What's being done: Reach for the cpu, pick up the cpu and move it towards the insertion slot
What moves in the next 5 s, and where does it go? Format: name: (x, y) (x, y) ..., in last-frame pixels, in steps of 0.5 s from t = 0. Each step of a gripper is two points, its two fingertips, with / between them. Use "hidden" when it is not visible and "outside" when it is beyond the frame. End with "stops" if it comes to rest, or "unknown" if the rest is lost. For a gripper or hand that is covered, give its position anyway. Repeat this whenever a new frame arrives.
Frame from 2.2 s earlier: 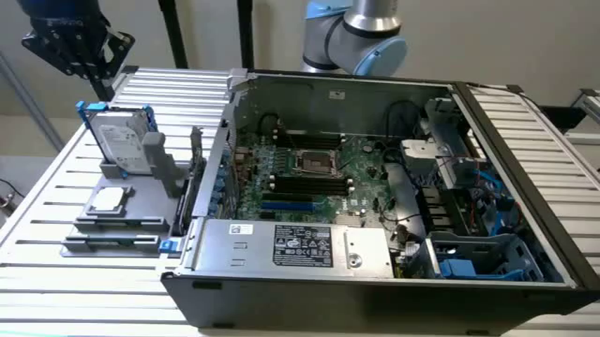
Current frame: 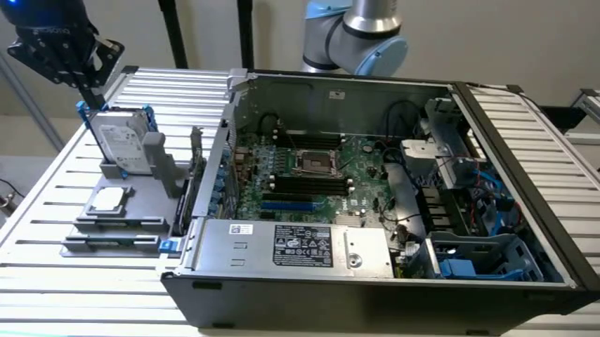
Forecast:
gripper: (100, 107)/(99, 107) (92, 114)/(91, 114) (84, 120)/(83, 120) (74, 123)/(74, 123) (64, 125)/(64, 125) (54, 126)/(54, 126) (54, 126)/(53, 126) (60, 126)/(49, 126) (70, 126)/(42, 125) (79, 125)/(37, 124) (83, 129)/(41, 127)

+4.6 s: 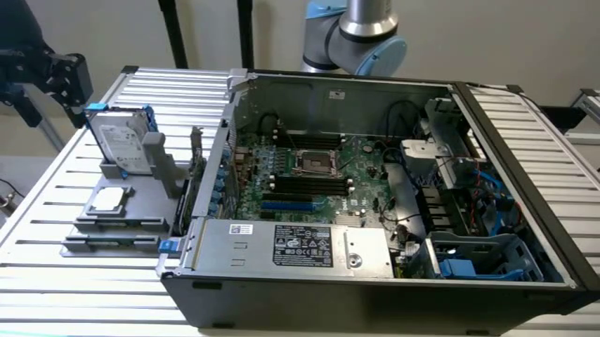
gripper: (80, 125)/(37, 124) (84, 130)/(42, 128) (87, 134)/(45, 133) (89, 139)/(49, 138) (92, 143)/(52, 142) (95, 148)/(55, 147) (97, 152)/(59, 151) (99, 156)/(62, 155) (102, 160)/(65, 160) (105, 164)/(68, 164) (107, 167)/(71, 168)

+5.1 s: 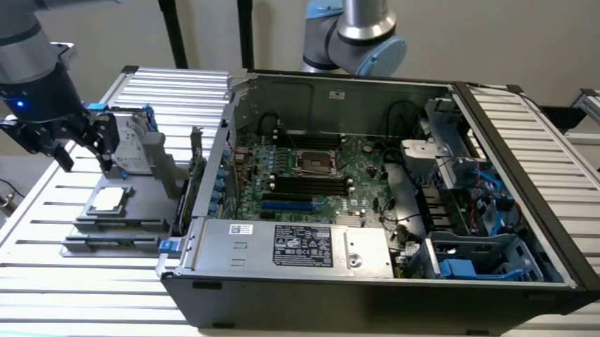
gripper: (107, 168)/(71, 168) (109, 172)/(73, 172) (111, 176)/(76, 177) (113, 180)/(78, 181) (115, 183)/(80, 184) (116, 186)/(82, 187) (118, 189)/(84, 190) (120, 191)/(86, 192) (121, 193)/(88, 195) stops

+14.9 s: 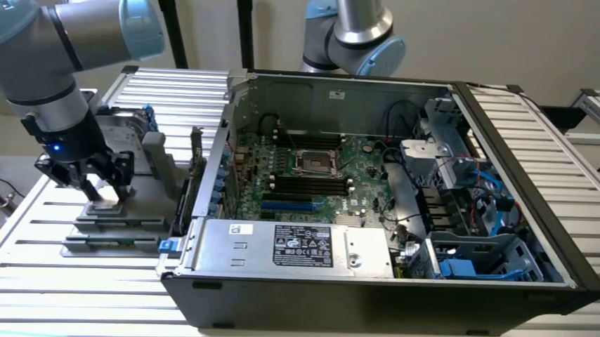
silver square CPU: (108, 198) (105, 193) (102, 189) (98, 184) (95, 177) (93, 168) (93, 158) (102, 149) (110, 141) (118, 133) (126, 125)
gripper: (122, 198)/(96, 199) (120, 194)/(93, 195) (117, 189)/(90, 190) (115, 186)/(88, 186) (112, 180)/(84, 180) (110, 171)/(82, 170) (110, 161)/(81, 160) (112, 151)/(81, 150) (117, 140)/(85, 139) (128, 132)/(95, 131) (142, 128)/(110, 127)

